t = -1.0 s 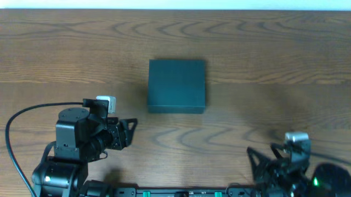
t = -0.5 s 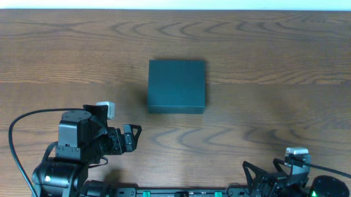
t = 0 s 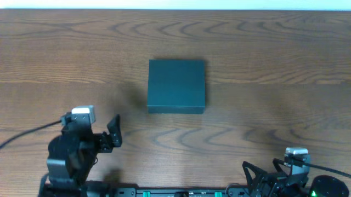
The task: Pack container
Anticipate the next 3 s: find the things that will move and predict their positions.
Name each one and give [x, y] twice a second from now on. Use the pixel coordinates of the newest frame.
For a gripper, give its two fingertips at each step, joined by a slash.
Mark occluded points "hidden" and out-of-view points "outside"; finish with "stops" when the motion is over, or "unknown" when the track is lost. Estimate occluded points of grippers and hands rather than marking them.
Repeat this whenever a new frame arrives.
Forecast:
left gripper: [118, 114]/[89, 113] [116, 118]/[89, 119] [114, 121]/[89, 123] stops
right gripper: [244, 162]/[275, 159] [244, 162]/[275, 159] [244, 162]/[275, 159] [244, 162]/[275, 159] [248, 149]/[281, 144] [242, 138]/[275, 128] [232, 139]/[260, 128]

